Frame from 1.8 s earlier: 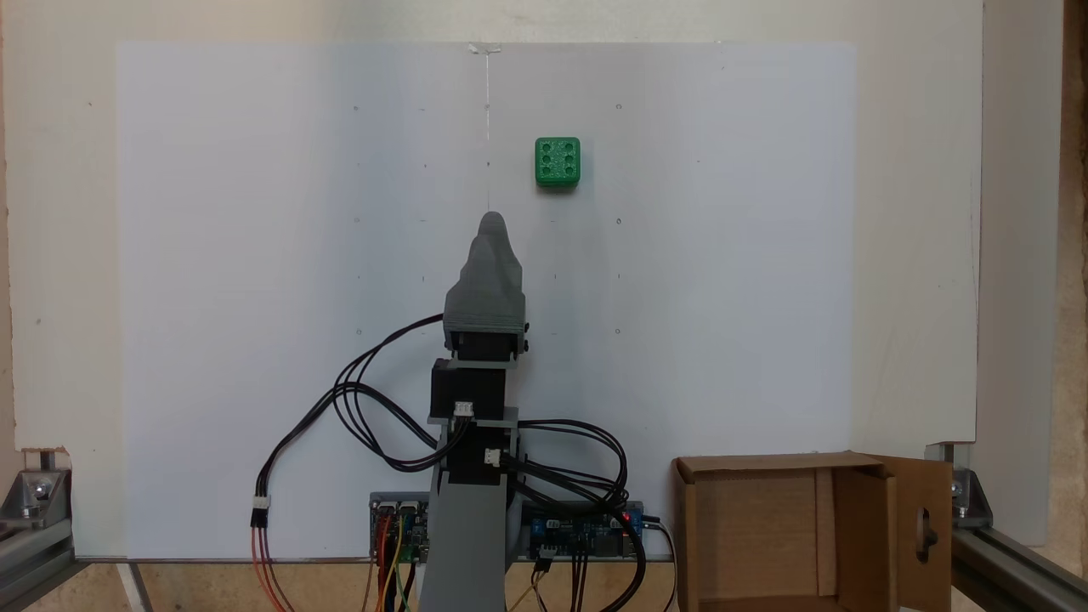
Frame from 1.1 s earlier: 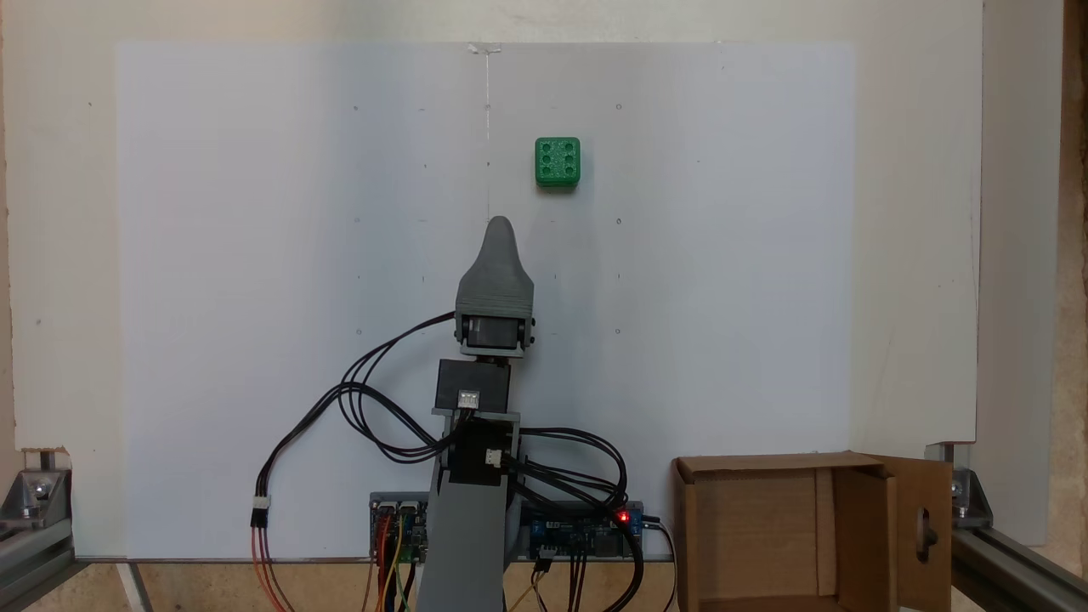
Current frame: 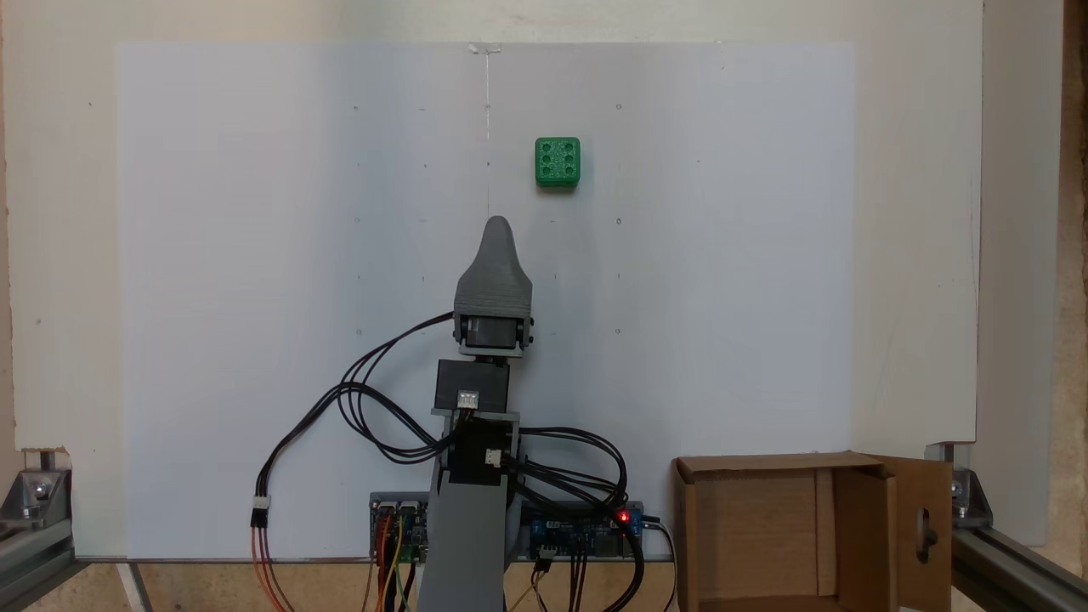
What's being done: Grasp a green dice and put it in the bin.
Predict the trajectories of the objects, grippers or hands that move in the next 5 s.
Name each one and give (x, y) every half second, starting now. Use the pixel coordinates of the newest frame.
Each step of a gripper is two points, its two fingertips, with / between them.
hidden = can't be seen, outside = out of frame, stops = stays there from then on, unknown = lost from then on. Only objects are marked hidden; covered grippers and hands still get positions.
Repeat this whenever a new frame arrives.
gripper: (495, 224)/(497, 233) (485, 223)/(488, 233) (502, 210)/(501, 238) (521, 188)/(514, 240) (534, 221)/(518, 291) (552, 214)/(534, 288) (540, 196)/(539, 273) (557, 136)/(555, 216) (567, 116)/(560, 195) (566, 116)/(559, 193) (564, 106)/(557, 182)

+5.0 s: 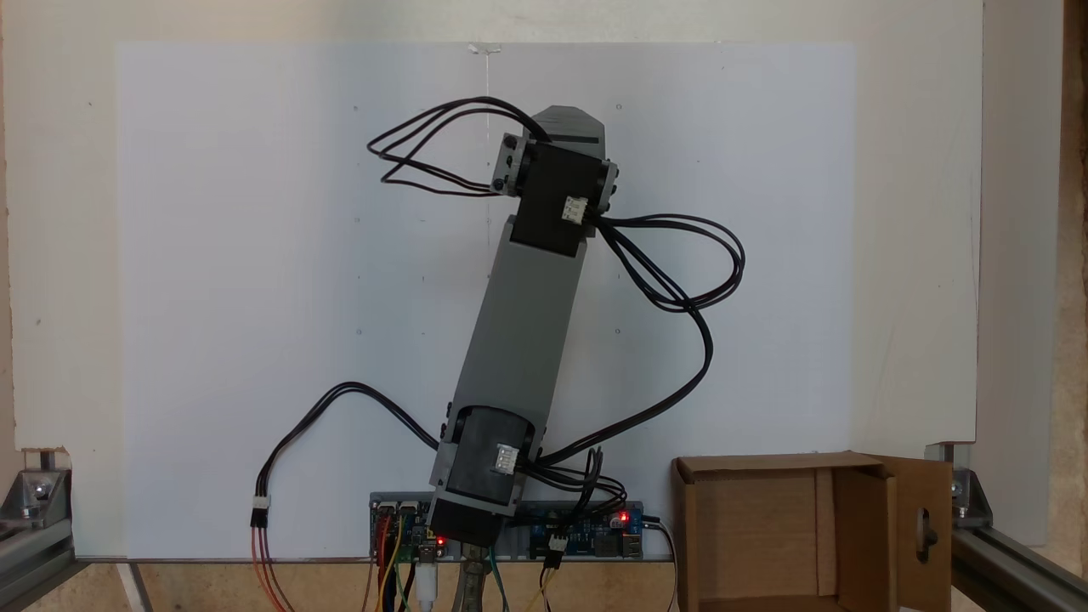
gripper: (564, 106)/(557, 182) (560, 106)/(555, 180) (564, 97)/(558, 169) (566, 97)/(561, 167) (566, 98)/(561, 166) (567, 108)/(561, 173) (569, 104)/(563, 169) (567, 118)/(561, 176) (565, 144)/(562, 175) (565, 130)/(561, 167) (616, 166)/(604, 206)

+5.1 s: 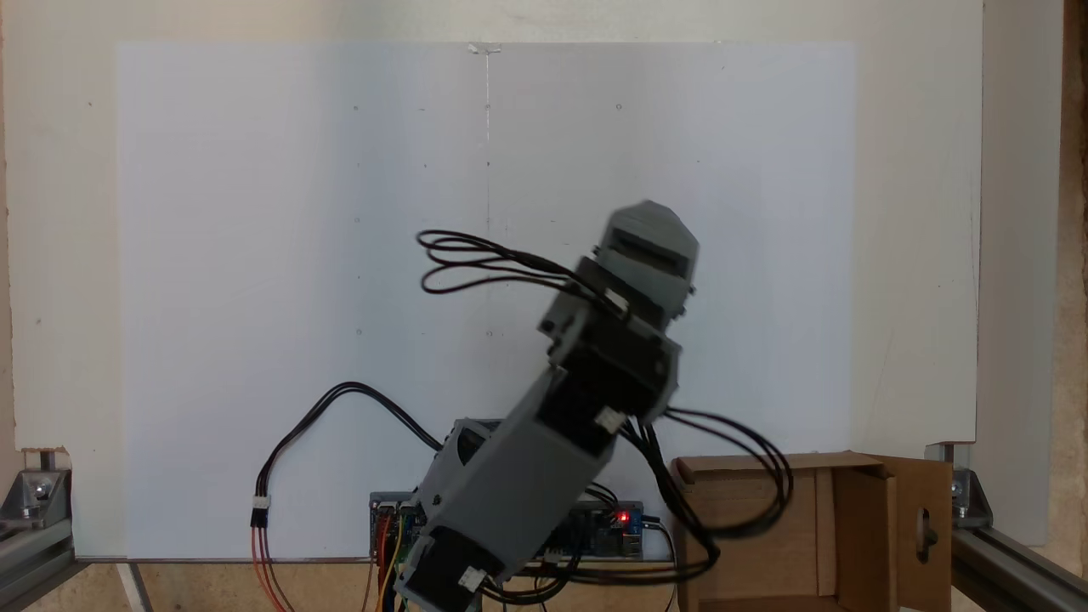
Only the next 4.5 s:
green dice: hidden (779, 486) (795, 510) (805, 530) (792, 539) stops
gripper: (661, 198)/(643, 235) (835, 483)/(795, 495) (866, 564)/(828, 567) (874, 554)/(814, 563) (922, 305)/(833, 342) (511, 96)/(507, 176) (490, 148)/(493, 200) (491, 165)/(494, 199) (487, 213)/(493, 222) (484, 239)/(490, 231)

